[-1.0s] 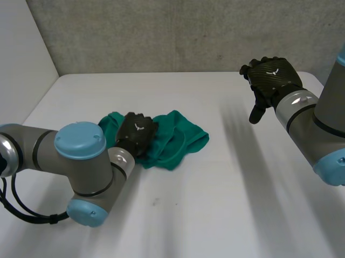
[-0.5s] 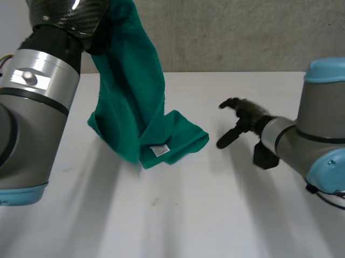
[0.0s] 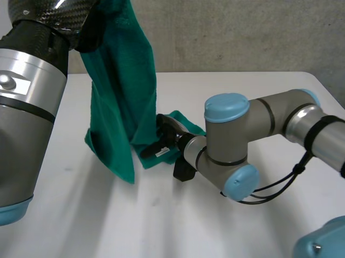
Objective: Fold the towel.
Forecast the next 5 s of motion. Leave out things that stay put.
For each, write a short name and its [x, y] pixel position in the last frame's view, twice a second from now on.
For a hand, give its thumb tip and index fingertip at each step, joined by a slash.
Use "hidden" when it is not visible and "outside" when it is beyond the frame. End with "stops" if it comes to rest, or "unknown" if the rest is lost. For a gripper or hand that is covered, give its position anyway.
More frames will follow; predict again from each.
green towel: [129, 103] [154, 105] [160, 137] [152, 146] [138, 130] [142, 130] [176, 168] [178, 13] [176, 54] [175, 94] [174, 127]
left hand: [101, 31]/[103, 19] [91, 44]/[92, 32] [89, 91]/[89, 80] [81, 96]/[80, 86] [72, 65]/[69, 54] [72, 70]/[70, 60] [92, 132]/[95, 120] outside outside outside [105, 173]/[111, 130]
right hand: [142, 155]/[158, 120] [236, 71]/[230, 60] [238, 114]/[228, 87] [241, 153]/[231, 116] [250, 153]/[244, 124] [265, 104]/[260, 94] [292, 154]/[281, 146] outside outside outside [262, 157]/[255, 145]

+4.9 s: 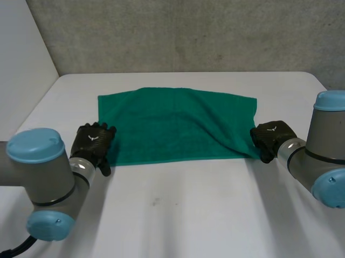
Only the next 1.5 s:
left hand: [107, 174]/[114, 130] [96, 169]/[102, 130] [92, 163]/[97, 132] [94, 160]/[96, 134]

